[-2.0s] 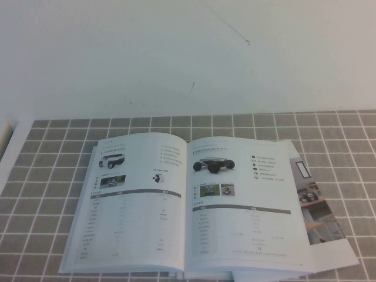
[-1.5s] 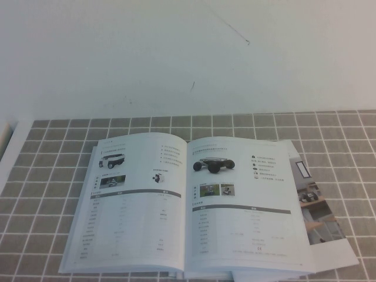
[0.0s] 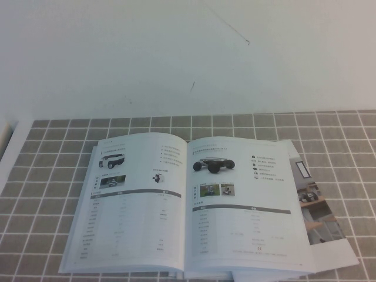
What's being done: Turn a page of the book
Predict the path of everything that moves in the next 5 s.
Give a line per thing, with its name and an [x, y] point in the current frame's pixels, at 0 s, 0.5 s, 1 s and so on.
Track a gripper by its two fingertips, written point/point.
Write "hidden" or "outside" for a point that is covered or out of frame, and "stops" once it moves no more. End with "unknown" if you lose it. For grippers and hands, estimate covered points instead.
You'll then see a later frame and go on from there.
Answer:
robot's left gripper: outside outside outside outside outside outside outside [75, 169]/[75, 169] [135, 154]/[135, 154] [163, 156]/[163, 156] [164, 184]/[164, 184]
robot's right gripper: outside outside outside outside outside outside outside outside [362, 184]/[362, 184] [321, 192]/[321, 192] [282, 198]/[296, 195]

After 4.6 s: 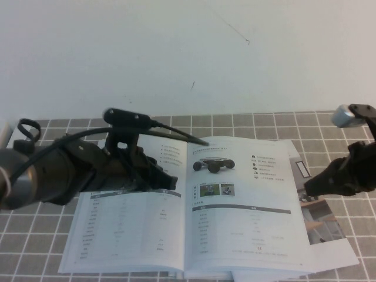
open book: [187, 206] [187, 206] [187, 206] [182, 205] [178, 205] [177, 204] [177, 204] [177, 204] stops
printed book page: [245, 206] [244, 205] [244, 205] [240, 205] [236, 204] [234, 203] [232, 198] [229, 190] [226, 182] [225, 179] [223, 179]
robot's left gripper: [167, 166]/[167, 166] [164, 184]/[164, 184] [164, 185]/[164, 185] [167, 186]/[167, 186] [170, 168]/[170, 168] [152, 204]/[152, 204] [153, 211]/[153, 211] stops
robot's right gripper: [308, 191]/[310, 190] [285, 202]/[300, 199] [283, 213]/[298, 212] [265, 192]/[278, 194] [268, 182]/[281, 182] [269, 194]/[283, 193] [274, 209]/[289, 208] [259, 202]/[271, 202] [252, 183]/[263, 184] [247, 151]/[258, 152] [224, 146]/[236, 147]

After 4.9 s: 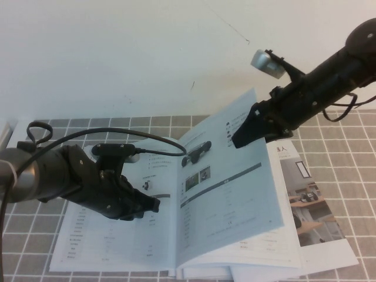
printed book page: [226, 180] [212, 176] [198, 171] [195, 170] [194, 170] [192, 170] [188, 167] [192, 167] [214, 170] stops
robot's left gripper: [153, 211]/[153, 211] [154, 211]/[154, 211] [152, 180]/[152, 180] [172, 202]/[172, 202] [252, 245]/[252, 245] [263, 223]/[263, 223] [250, 206]/[250, 206] [249, 205]/[249, 205] [249, 205]/[249, 205] [249, 204]/[249, 204] [247, 196]/[247, 196]
robot's right gripper: [233, 142]/[245, 143] [191, 141]/[203, 140] [182, 137]/[193, 136] [178, 134]/[190, 134] [178, 134]/[189, 134] [178, 133]/[189, 133] [178, 127]/[189, 126] [189, 81]/[203, 76] [244, 130]/[249, 127] [273, 78]/[276, 76] [295, 187]/[297, 186]

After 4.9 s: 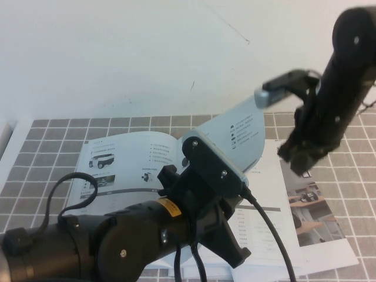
printed book page: [214, 170] [214, 170] [205, 172] [195, 174] [179, 169] [143, 170] [128, 175] [124, 176] [122, 190] [118, 202] [117, 203]
robot's left gripper: [248, 198]/[248, 198] [227, 187]/[227, 187] [223, 186]/[223, 186] [188, 179]/[188, 179] [165, 182]/[165, 182] [117, 185]/[117, 185] [93, 186]/[93, 186] [127, 144]/[127, 144] [157, 184]/[157, 184] [156, 202]/[156, 202] [152, 166]/[152, 166]
robot's right gripper: [293, 170]/[296, 168] [257, 211]/[257, 211] [256, 235]/[256, 235] [254, 232]/[254, 232] [249, 226]/[249, 226] [248, 226]/[248, 226] [247, 226]/[247, 226] [247, 228]/[247, 228] [248, 228]/[248, 228] [250, 227]/[250, 227] [253, 199]/[253, 199]

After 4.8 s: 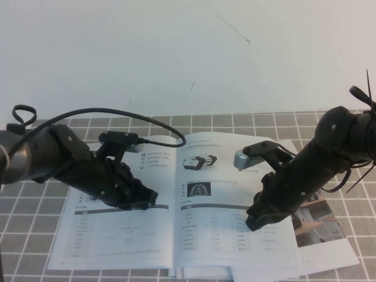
robot's left gripper: [156, 197]/[156, 197] [128, 126]/[128, 126] [41, 134]/[41, 134] [10, 196]/[10, 196] [12, 201]/[12, 201] [11, 202]/[11, 202] outside outside outside stops
robot's right gripper: [250, 224]/[250, 224] [306, 151]/[306, 151] outside outside outside outside outside stops

